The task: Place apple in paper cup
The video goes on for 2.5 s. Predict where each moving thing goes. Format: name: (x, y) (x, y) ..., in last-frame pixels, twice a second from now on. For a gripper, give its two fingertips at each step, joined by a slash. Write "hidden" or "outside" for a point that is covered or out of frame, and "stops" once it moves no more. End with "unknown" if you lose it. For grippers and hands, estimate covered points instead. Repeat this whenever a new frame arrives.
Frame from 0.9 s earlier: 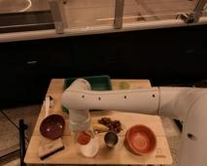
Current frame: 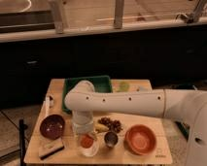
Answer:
red and yellow apple: (87, 141) (88, 144) (89, 146) (89, 148) stops
robot's right gripper: (94, 143)/(76, 149) (99, 141)/(72, 150) (98, 141)/(71, 150) (99, 140)/(72, 149) stops

